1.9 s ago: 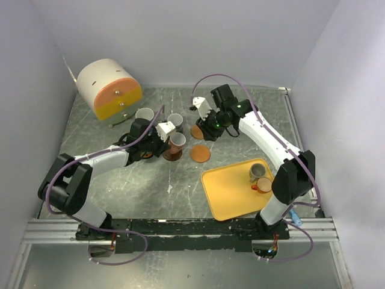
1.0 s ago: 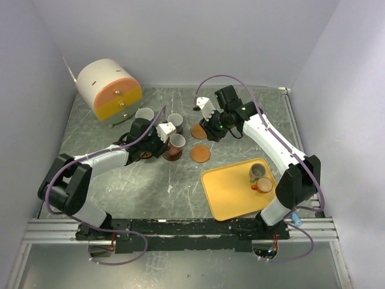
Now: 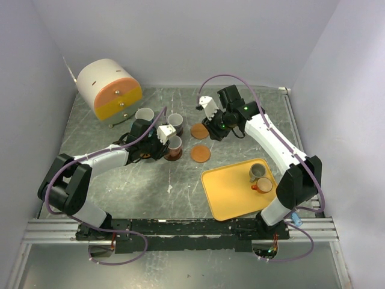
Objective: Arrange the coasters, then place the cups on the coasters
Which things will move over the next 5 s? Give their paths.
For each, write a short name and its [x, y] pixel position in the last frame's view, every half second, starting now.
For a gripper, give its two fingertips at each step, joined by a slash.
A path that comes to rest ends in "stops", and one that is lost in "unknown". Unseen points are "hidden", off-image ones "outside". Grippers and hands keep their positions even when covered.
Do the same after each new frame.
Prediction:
small grey-green cup: [257, 172] [257, 172] [257, 172] [257, 172] [257, 172] [256, 172] [252, 172] [242, 158] [224, 137] [208, 126] [201, 127]
robot's left gripper: [166, 149]/[169, 153] [164, 147]/[169, 154] [157, 135]/[166, 151] [146, 125]/[156, 143] [139, 121]/[151, 137] [138, 121]/[150, 137] [137, 121]/[150, 137] [133, 119]/[146, 135] [121, 116]/[137, 129] stops
robot's right gripper: [211, 138]/[215, 133] [217, 139]/[221, 134] [239, 144]/[245, 140] [256, 150]/[263, 145] [259, 167]/[268, 158] [259, 169]/[262, 165] [257, 168]/[258, 167] [249, 155]/[249, 154] [226, 133]/[227, 132] [213, 121]/[214, 121] [208, 123]/[208, 123]

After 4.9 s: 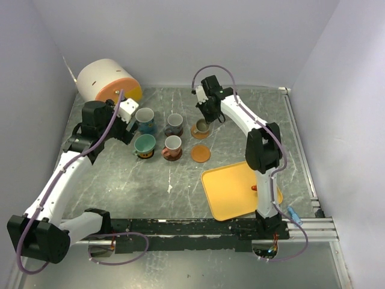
small orange cup: [263, 185] [263, 185] [263, 185] [263, 185] [263, 185] [263, 185] [263, 185] [263, 185] [263, 185] [261, 184] [255, 176]
robot's left gripper: [118, 116]/[135, 130] [120, 117]/[137, 131] [120, 117]/[137, 131] [120, 117]/[137, 131] [120, 117]/[137, 131] [121, 117]/[137, 132] [121, 118]/[137, 132] [123, 120]/[138, 135] stops
robot's right gripper: [208, 123]/[209, 122] [207, 124]/[207, 123] [207, 124]/[207, 124] [206, 125]/[206, 124] [205, 126]/[207, 125] [204, 125]/[208, 122] [217, 123]/[228, 114] [255, 157]/[267, 150] [264, 183]/[274, 178] [265, 182]/[269, 180] [262, 174]/[262, 174]

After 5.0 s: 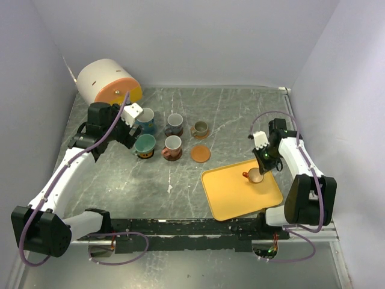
small orange cup: [254, 175] [233, 154] [213, 144] [207, 148] [202, 150] stops
robot's left gripper: [123, 121]/[139, 136] [123, 121]/[139, 136] [121, 121]/[137, 135] [119, 121]/[135, 135] [118, 121]/[134, 134] [117, 121]/[134, 134] [117, 121]/[133, 134] [116, 121]/[133, 134] [116, 121]/[133, 134] [115, 121]/[132, 133] [100, 116]/[120, 125]
robot's right gripper: [261, 173]/[262, 173] [239, 149]/[239, 149] [216, 138]/[217, 137] [207, 143]/[207, 142] [203, 144]/[203, 143] [203, 145]/[203, 144] [202, 144]/[203, 143] [202, 144]/[202, 142] [202, 145]/[203, 140] [201, 132]/[203, 124] [240, 116]/[255, 107]

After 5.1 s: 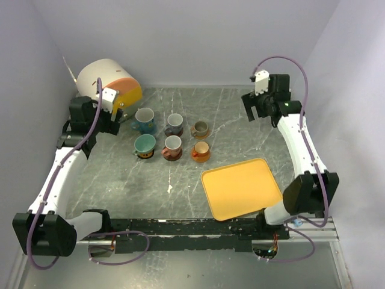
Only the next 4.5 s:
robot's left gripper: [97, 113]/[118, 121] [91, 112]/[113, 117] [83, 109]/[107, 114] [89, 104]/[112, 110] [92, 109]/[115, 115] [89, 110]/[113, 115] stops
robot's right gripper: [248, 113]/[269, 105] [255, 119]/[278, 117] [258, 113]/[283, 110] [250, 118]/[273, 115] [263, 117]/[288, 115] [264, 119]/[289, 116] [266, 121]/[291, 117] stops

